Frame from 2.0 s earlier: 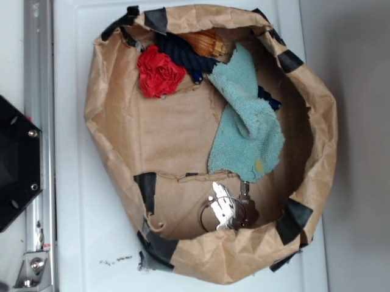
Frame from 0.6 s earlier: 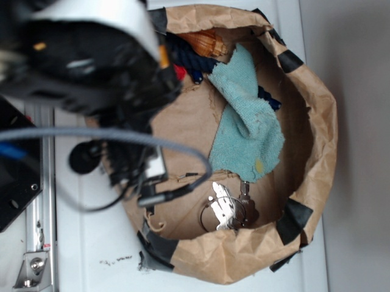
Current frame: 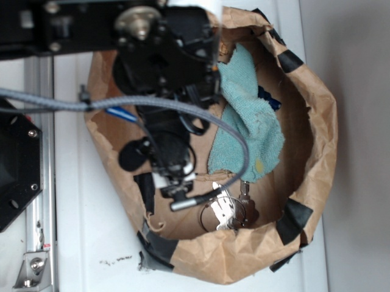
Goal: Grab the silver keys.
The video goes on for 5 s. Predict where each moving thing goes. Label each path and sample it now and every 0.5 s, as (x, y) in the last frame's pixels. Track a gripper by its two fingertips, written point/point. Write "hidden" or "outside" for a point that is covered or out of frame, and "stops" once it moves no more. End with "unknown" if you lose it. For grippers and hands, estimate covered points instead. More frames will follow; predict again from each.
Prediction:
black robot gripper: (163, 176)/(189, 170) (178, 186)/(204, 180) (183, 184)/(209, 178) (196, 183)/(220, 176) (206, 198)/(230, 190) (193, 214)/(219, 208) (186, 221)/(213, 215) (187, 221)/(215, 214) (192, 219)/(220, 213) (200, 218)/(228, 212) (218, 218)/(245, 212)

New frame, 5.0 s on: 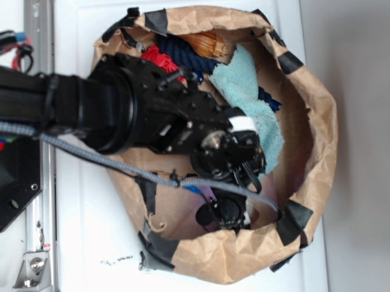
black robot gripper: (218, 218)/(245, 212) (213, 210)/(239, 204) (213, 210)/(238, 204) (211, 210)/(233, 204) (210, 208)/(223, 203) (210, 208)/(224, 203) (211, 209)/(232, 203) (220, 209)/(241, 203) (233, 208)/(251, 204) (220, 209)/(234, 204) (210, 209)/(219, 205)

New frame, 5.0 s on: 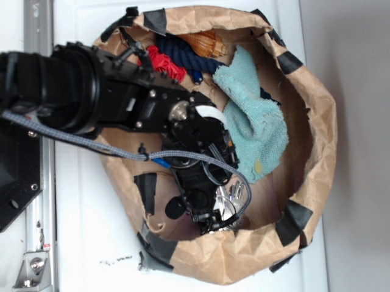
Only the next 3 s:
silver keys on a ring: (225, 207) (224, 198) (236, 154) (233, 168) (228, 183) (219, 192) (213, 196)
black robot gripper: (210, 209)/(219, 205) (206, 203)/(216, 198) (238, 156)/(247, 152) (236, 167)/(245, 163) (228, 182)/(238, 178) (217, 191)/(227, 187) (211, 196)/(220, 192)

